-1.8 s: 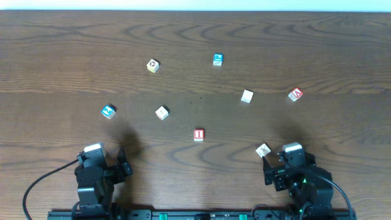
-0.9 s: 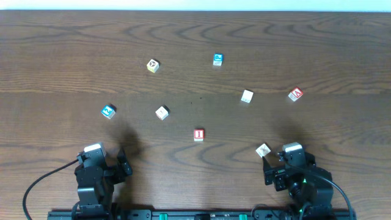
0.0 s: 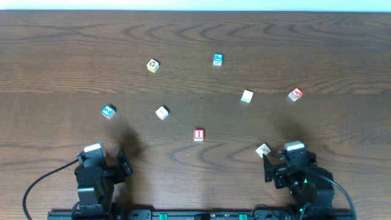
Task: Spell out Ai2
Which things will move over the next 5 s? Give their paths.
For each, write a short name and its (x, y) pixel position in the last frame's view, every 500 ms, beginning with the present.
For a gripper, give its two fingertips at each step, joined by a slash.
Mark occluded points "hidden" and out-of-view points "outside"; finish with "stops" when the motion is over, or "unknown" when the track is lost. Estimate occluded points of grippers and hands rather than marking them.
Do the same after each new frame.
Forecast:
robot's right gripper: (265, 155)/(295, 147) (256, 143)/(271, 149) (242, 141)/(250, 132) (200, 131)/(218, 124) (182, 136)/(210, 129) (192, 139)/(217, 136) (191, 141)/(208, 139) (195, 140)/(205, 138) (196, 137)/(203, 136) (182, 98)/(190, 97) (198, 91)/(205, 91)

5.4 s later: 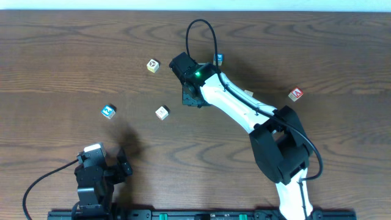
robot's right gripper: (197, 99)/(204, 99) (199, 101)/(206, 102) (198, 99)/(205, 100) (196, 99)/(207, 100) (193, 95)/(217, 95) (204, 57)/(238, 53) (280, 61)/(315, 60) (293, 83)/(322, 80) (284, 105)/(308, 97) (283, 101)/(302, 91) (285, 100)/(299, 92)

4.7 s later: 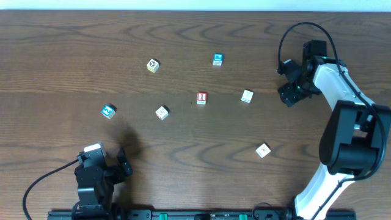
red letter A block: hidden hidden hidden (287, 94) (265, 85) hidden hidden hidden hidden hidden (189, 97)
robot's right gripper: (283, 100)/(300, 90) (289, 100)/(300, 94) (290, 99)/(298, 94) (289, 95)/(294, 93) (250, 73)/(256, 71) (185, 83)/(191, 82) (183, 96)/(189, 97) (185, 98)/(192, 98) (187, 97)/(194, 97) (186, 98)/(197, 98) (181, 91)/(193, 91)

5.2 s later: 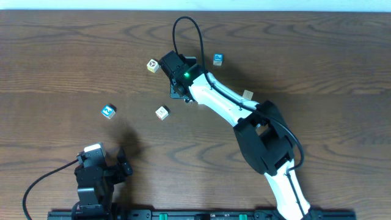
robot's left gripper: (92, 158)/(121, 150) (92, 158)/(121, 150) (92, 158)/(121, 150) (92, 158)/(121, 150) (92, 158)/(121, 150) (92, 158)/(121, 150) (102, 148)/(127, 139) (108, 138)/(127, 128) (80, 135)/(102, 113) (88, 115)/(103, 91) (98, 120)/(112, 97)
robot's right gripper: (181, 90)/(193, 90) (185, 92)/(194, 92) (186, 94)/(195, 93) (184, 94)/(198, 93) (183, 82)/(195, 82) (201, 71)/(216, 69) (253, 115)/(276, 111) (269, 147)/(306, 140) (265, 149)/(303, 142) stops

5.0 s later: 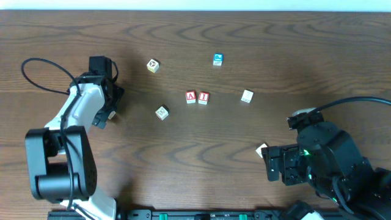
robot's left gripper: (98, 120)/(112, 98) (103, 117)/(113, 100) (106, 114)/(113, 103) (108, 111)/(111, 105) (117, 93)/(122, 88) (189, 75)/(197, 74) (208, 94)/(215, 94) (213, 96)/(220, 97) (214, 97)/(220, 98) (211, 96)/(220, 96) (212, 93)/(223, 94)
robot's right gripper: (263, 151)/(302, 144) (261, 150)/(300, 143) (258, 147)/(296, 141) (257, 147)/(296, 140) (257, 147)/(296, 140) (286, 145)/(322, 143) (300, 157)/(336, 155) stops

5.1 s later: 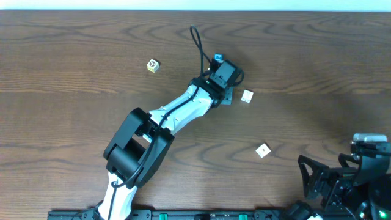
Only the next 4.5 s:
robot's left gripper: (212, 90)/(224, 91) (171, 48)/(177, 48) (127, 52)/(136, 50) (142, 55)/(152, 54) (181, 86)/(181, 86) (175, 95)/(176, 95) (176, 97)/(177, 97) (177, 96)/(178, 96) (182, 97)/(182, 97) (183, 96)/(183, 95)
robot's right gripper: (300, 157)/(337, 156) (310, 140)/(351, 142) (254, 96)/(295, 95) (270, 63)/(283, 65) (240, 85)/(240, 85) (239, 96)/(239, 96) (227, 97)/(227, 97) (225, 98)/(225, 98) (226, 100)/(226, 100) (218, 101)/(218, 101)

